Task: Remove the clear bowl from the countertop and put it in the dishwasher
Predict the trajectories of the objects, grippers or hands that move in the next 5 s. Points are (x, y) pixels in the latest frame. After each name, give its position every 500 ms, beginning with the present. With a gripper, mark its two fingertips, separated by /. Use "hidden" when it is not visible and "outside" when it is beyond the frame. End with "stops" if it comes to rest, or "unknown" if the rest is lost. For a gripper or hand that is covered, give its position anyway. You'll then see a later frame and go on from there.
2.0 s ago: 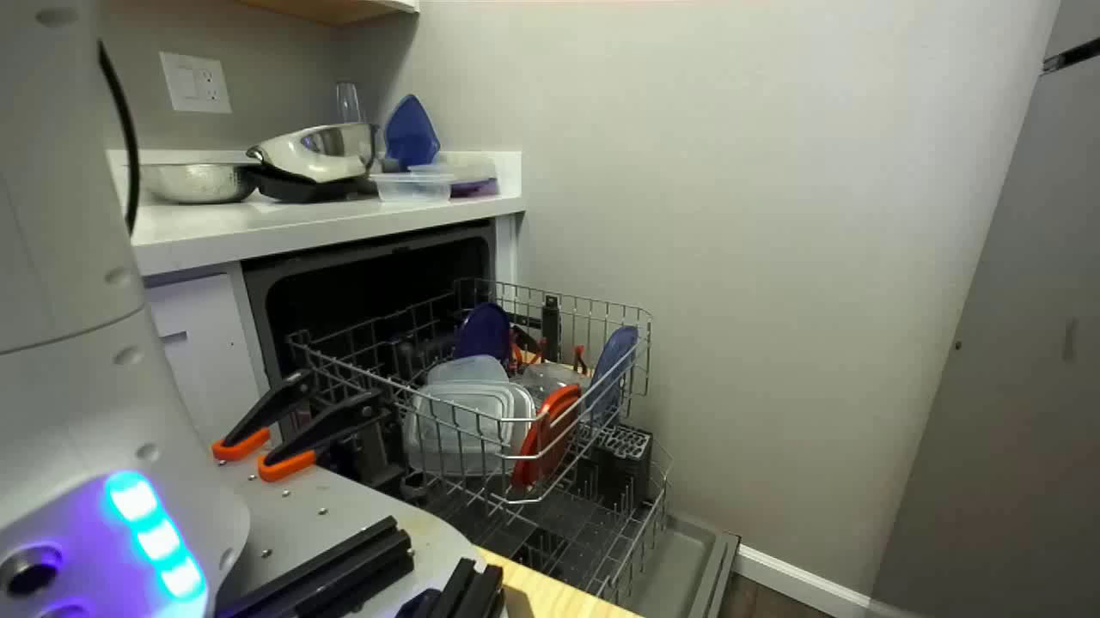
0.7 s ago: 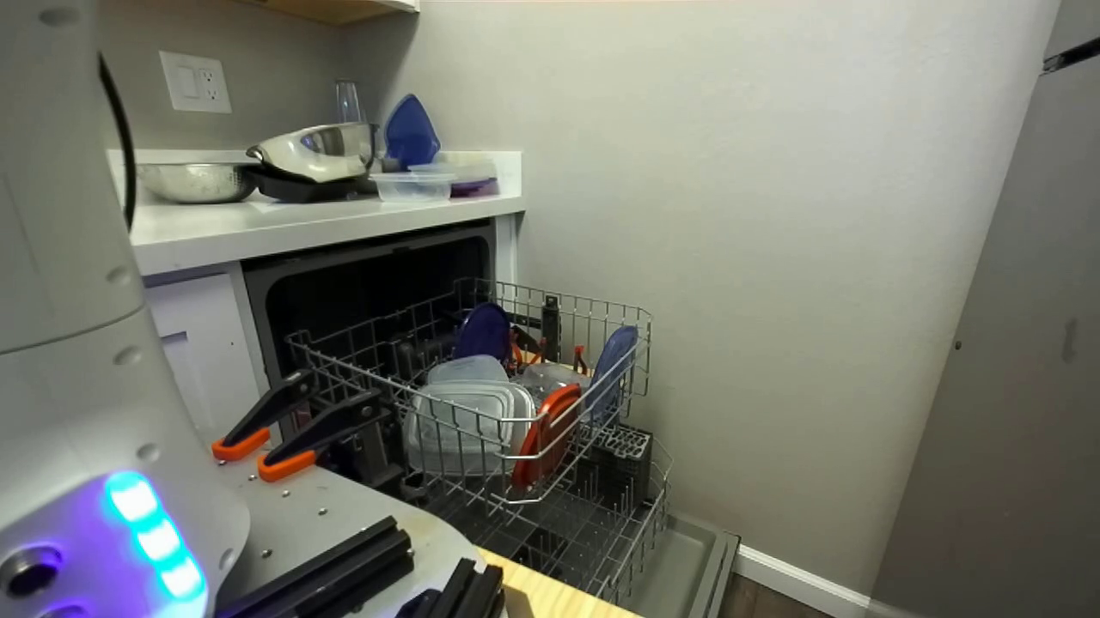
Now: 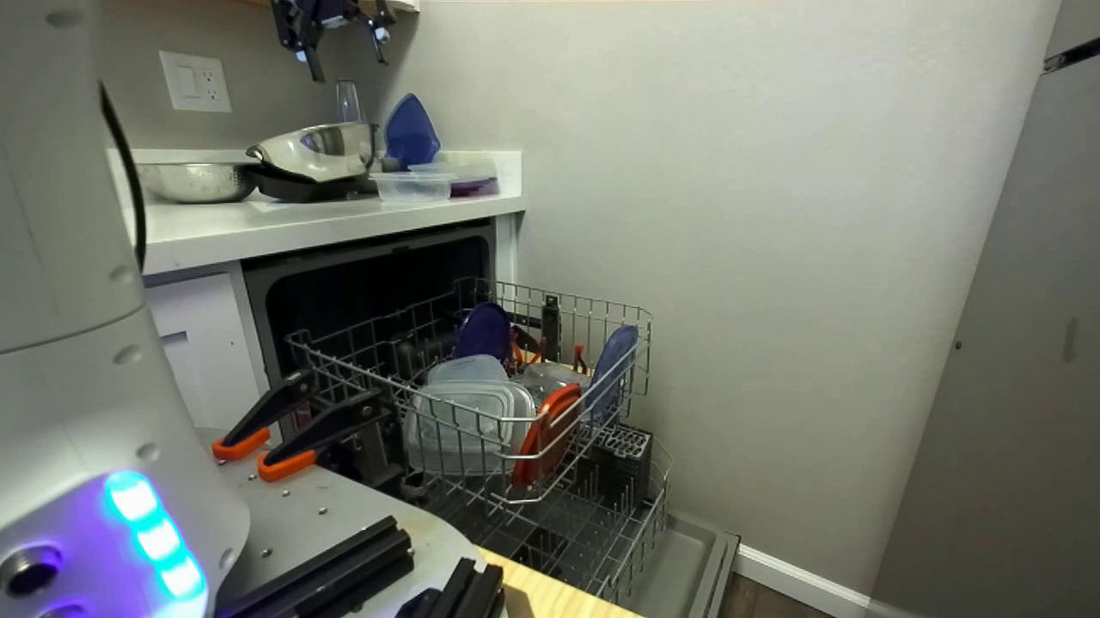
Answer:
clear plastic bowl: (414, 189) (414, 189) (414, 189) (414, 189) (414, 189) (414, 189) (414, 189) (414, 189) (414, 189) (419, 182) (440, 152)
gripper: (382, 65)/(325, 83) (415, 91)/(365, 102) (433, 123)/(392, 125) (433, 124)/(392, 126) (433, 124)/(392, 126) (453, 144)/(414, 147) (451, 161)/(416, 160) (446, 171)/(415, 162) (448, 200)/(425, 190) (455, 191)/(447, 187) (477, 164)/(476, 163)

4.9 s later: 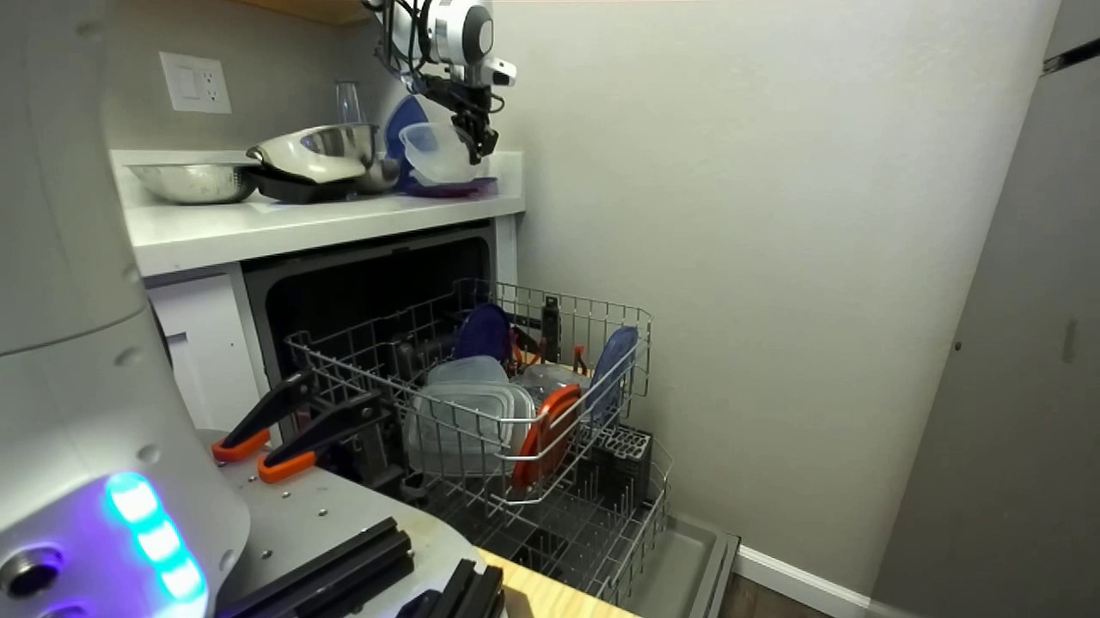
clear plastic bowl: (440, 154) (439, 141) (425, 135) (412, 144) (408, 157) (438, 185) (491, 226) (494, 253) (479, 272) (456, 285) (433, 299)
gripper: (477, 165)/(475, 164) (476, 157)/(474, 156) (458, 153)/(456, 153) (442, 167)/(439, 166) (449, 182)/(446, 182) (485, 189)/(482, 190) (538, 214)/(536, 216) (544, 242)/(542, 243) (512, 275)/(510, 276) (476, 302)/(473, 303) (465, 316)/(463, 316)

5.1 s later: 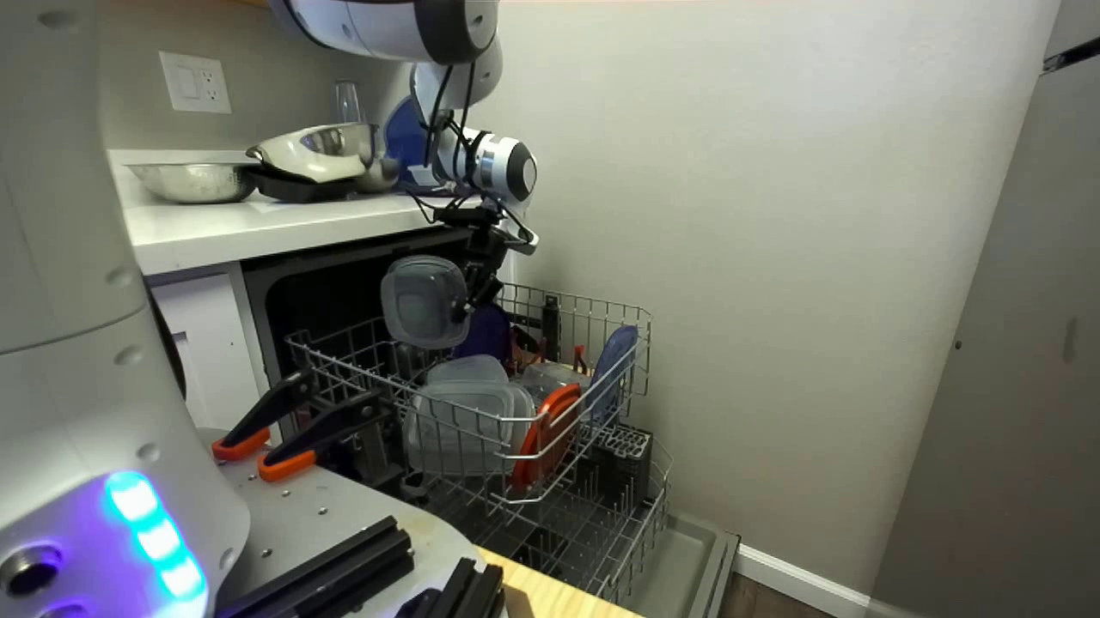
clear plastic bowl: (426, 302) (391, 308) (380, 321) (355, 318) (344, 314) (346, 317) (355, 323) (363, 329) (353, 330) (352, 331) (358, 343)
gripper: (458, 324)/(457, 323) (414, 335)/(413, 334) (399, 352)/(398, 351) (364, 354)/(363, 353) (356, 349)/(354, 348) (360, 349)/(359, 348) (384, 360)/(383, 359) (380, 365)/(380, 364) (359, 368)/(358, 367) (362, 366)/(361, 365) (367, 372)/(367, 372)

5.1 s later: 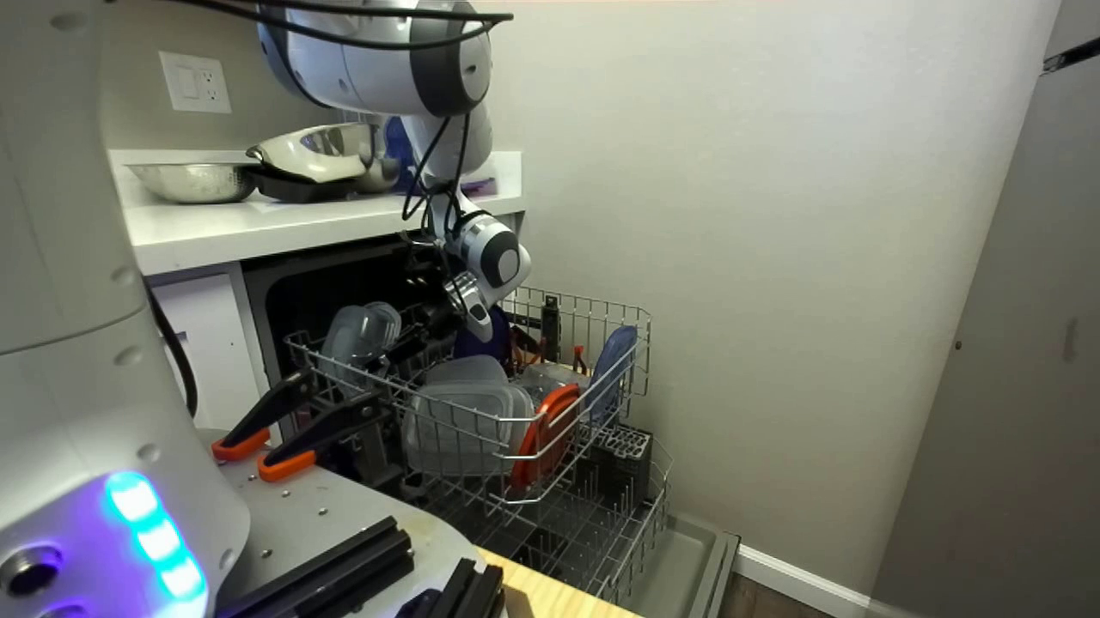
clear plastic bowl: (359, 345) (360, 351) (361, 359) (365, 369) (369, 369) (377, 378) (380, 388) stops
gripper: (367, 372)/(367, 372) (369, 378)/(368, 377) (372, 384)/(370, 384) (378, 383)/(372, 381) (408, 382)/(410, 375) (415, 374)/(423, 365) (410, 372)/(423, 363) (440, 341)/(450, 328) (468, 291)/(469, 277) (488, 282)/(480, 271) (489, 258)/(471, 248)

